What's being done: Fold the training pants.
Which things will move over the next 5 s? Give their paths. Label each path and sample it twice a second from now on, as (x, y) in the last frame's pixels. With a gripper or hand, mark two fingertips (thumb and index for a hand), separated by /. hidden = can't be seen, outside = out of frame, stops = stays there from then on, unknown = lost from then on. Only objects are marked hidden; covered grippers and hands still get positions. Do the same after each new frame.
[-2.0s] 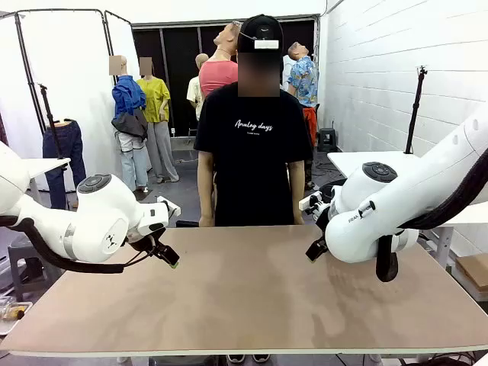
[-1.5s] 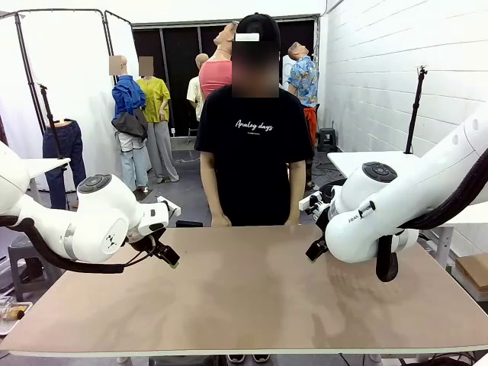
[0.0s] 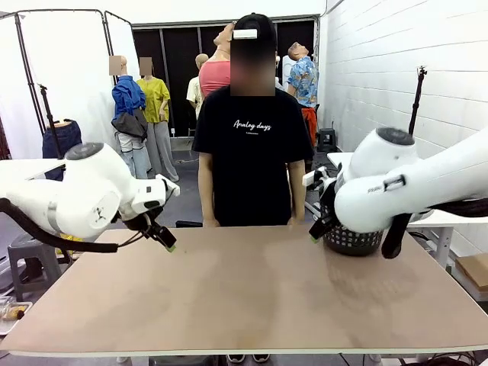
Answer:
gray training pants: (355, 218) (355, 218) (355, 218) (355, 218) (355, 218) (355, 218) (355, 218) (355, 218) (358, 149) (287, 109) (264, 127)
hand on the left: (219, 232)/(214, 242) (218, 232)/(213, 242) (215, 231)/(210, 241) (216, 231)/(211, 241) (219, 232)/(215, 242) (223, 233)/(218, 242) (224, 233)/(220, 243) (225, 233)/(220, 243) (223, 235)/(219, 244) (238, 199)/(238, 208) (237, 177)/(238, 186)
hand on the right: (289, 230)/(292, 240) (288, 229)/(291, 240) (285, 228)/(288, 238) (295, 212)/(299, 221) (315, 188)/(321, 193) (335, 163)/(343, 165) (361, 206)/(369, 208) (362, 205)/(370, 206) (374, 103)/(380, 101) (304, 64)/(311, 63) (277, 82)/(281, 85)
robot's left gripper: (172, 251)/(152, 238) (170, 227)/(149, 212) (169, 220)/(147, 204) stops
robot's right gripper: (335, 228)/(313, 241) (341, 201)/(319, 215) (342, 193)/(319, 207) stops

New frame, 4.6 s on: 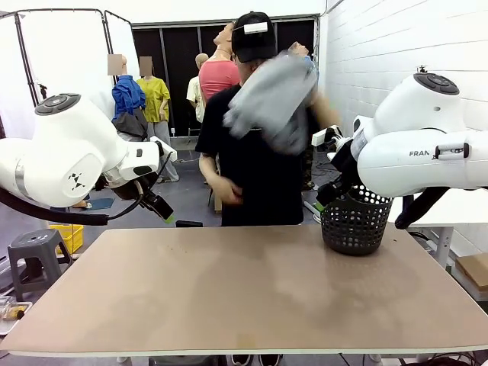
gray training pants: (273, 101) (262, 134) (251, 168) (240, 191) (229, 172) (232, 184) (235, 191) (238, 201) (241, 215) (244, 255) (241, 197)
hand on the left: (241, 191)/(242, 201) (236, 173)/(238, 182) (231, 154)/(234, 163) (223, 132)/(226, 139) (204, 96)/(206, 99) (198, 122)/(196, 132) (224, 132)/(225, 134) (232, 150)/(234, 151) (216, 180)/(216, 188) (221, 189)/(217, 198) (188, 106)/(191, 117)
hand on the right: (291, 56)/(297, 55) (273, 89)/(278, 93) (256, 122)/(258, 131) (241, 143)/(240, 155) (231, 114)/(233, 127) (263, 162)/(266, 170) (252, 153)/(248, 168) (251, 160)/(244, 176) (266, 189)/(265, 199) (273, 195)/(272, 204) (284, 111)/(282, 124)

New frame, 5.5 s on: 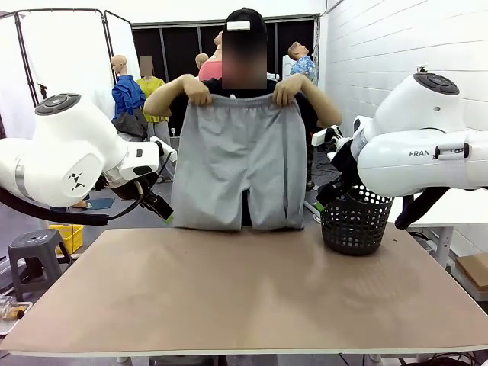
gray training pants: (240, 181) (237, 162) (242, 177) (251, 188) (260, 195) (257, 198) (252, 198) (247, 197) (239, 194) (229, 177) (233, 178)
hand on the left: (207, 96)/(210, 103) (181, 63)/(185, 70) (191, 72)/(184, 83) (218, 86)/(214, 95) (246, 102)/(247, 109) (246, 110)/(247, 116) (232, 109)/(231, 117) (218, 108)/(215, 118) (234, 102)/(231, 112) (223, 73)/(222, 81) (226, 75)/(226, 83)
hand on the right: (277, 95)/(276, 103) (288, 68)/(284, 80) (291, 77)/(289, 95) (277, 92)/(277, 106) (270, 105)/(265, 119) (267, 107)/(258, 118) (265, 104)/(257, 115) (264, 101)/(255, 111) (251, 120)/(245, 130) (268, 207)/(272, 218) (274, 214)/(278, 224)

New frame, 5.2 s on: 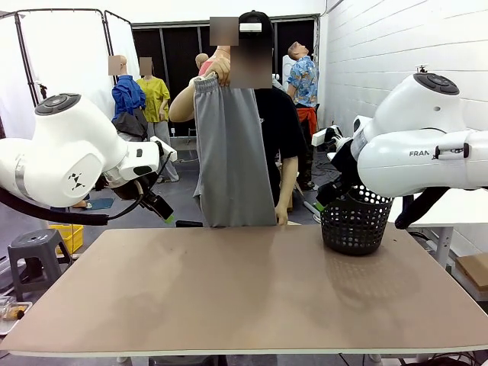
gray training pants: (235, 178) (232, 182) (233, 191) (235, 195) (233, 198) (227, 200) (225, 200) (226, 197) (228, 193) (237, 185) (242, 184)
hand on the left: (228, 75)/(227, 84) (241, 84)/(240, 92) (246, 92)/(242, 101) (233, 104)/(232, 112) (222, 113)/(223, 121) (220, 119)/(221, 129) (225, 123)/(224, 134) (231, 120)/(228, 132) (239, 118)/(235, 131) (264, 105)/(247, 125) (280, 102)/(255, 124)
hand on the right: (277, 217)/(280, 226) (258, 135)/(254, 146) (249, 95)/(242, 103) (249, 105)/(243, 112) (249, 114)/(242, 121) (243, 119)/(232, 126) (245, 137)/(239, 145) (275, 181)/(275, 188) (301, 215)/(307, 223) (312, 215)/(317, 223) (317, 215)/(321, 223)

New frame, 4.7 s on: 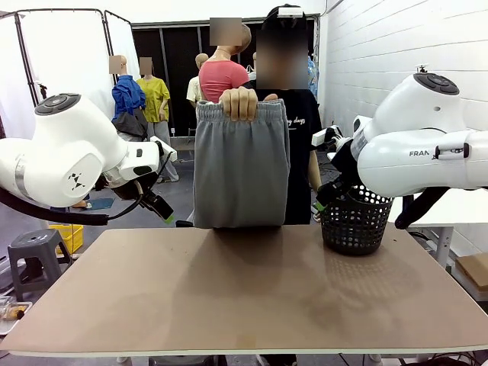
gray training pants: (240, 181) (243, 186) (242, 192) (243, 197) (243, 198) stops
hand on the left: (276, 97)/(251, 120) (282, 106)/(258, 127) (284, 120)/(255, 141) (281, 133)/(254, 153) (285, 137)/(257, 157) (276, 143)/(259, 159) (276, 144)/(261, 159) stops
robot's left gripper: (169, 220)/(147, 205) (169, 220)/(147, 205) (169, 220)/(147, 205) (160, 221)/(144, 199) (138, 223)/(139, 195) (138, 225)/(143, 198) (135, 234)/(145, 207) (146, 230)/(156, 205) (170, 225)/(176, 199) (181, 224)/(188, 198) (191, 219)/(197, 192)
robot's right gripper: (342, 193)/(319, 207) (342, 193)/(319, 207) (342, 193)/(319, 207) (345, 185)/(328, 204) (348, 180)/(347, 207) (348, 180)/(349, 207) (343, 190)/(345, 216) (329, 191)/(331, 216) (313, 186)/(312, 210) (308, 184)/(308, 208) (296, 188)/(297, 211)

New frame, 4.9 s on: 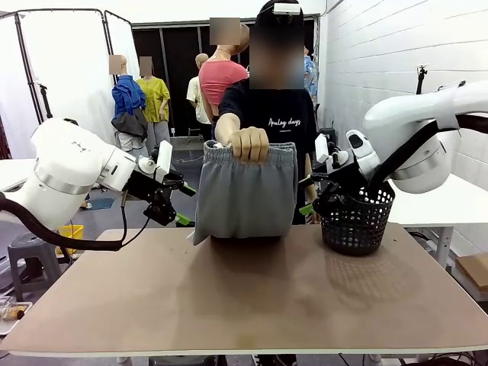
hand on the left: (277, 147)/(263, 161) (277, 147)/(263, 161) (277, 147)/(265, 160) (279, 148)/(268, 161) (278, 151)/(266, 164) (277, 150)/(264, 163) (275, 149)/(262, 162) (278, 143)/(260, 161) (283, 136)/(259, 161) stops
robot's left gripper: (189, 221)/(195, 194) (192, 219)/(197, 193) (204, 214)/(209, 186) (214, 211)/(217, 184) (213, 194)/(212, 167) (208, 190)/(207, 161) (212, 194)/(209, 168) (224, 195)/(224, 172) (230, 194)/(231, 178) (233, 187)/(234, 181) (234, 182)/(234, 182)
robot's right gripper: (299, 187)/(299, 211) (295, 189)/(296, 211) (286, 187)/(288, 209) (275, 187)/(279, 211) (272, 183)/(276, 208) (271, 183)/(276, 207) (267, 181)/(273, 206) (263, 169)/(267, 192) (257, 172)/(258, 182) (255, 175)/(255, 176) (254, 177)/(254, 178)

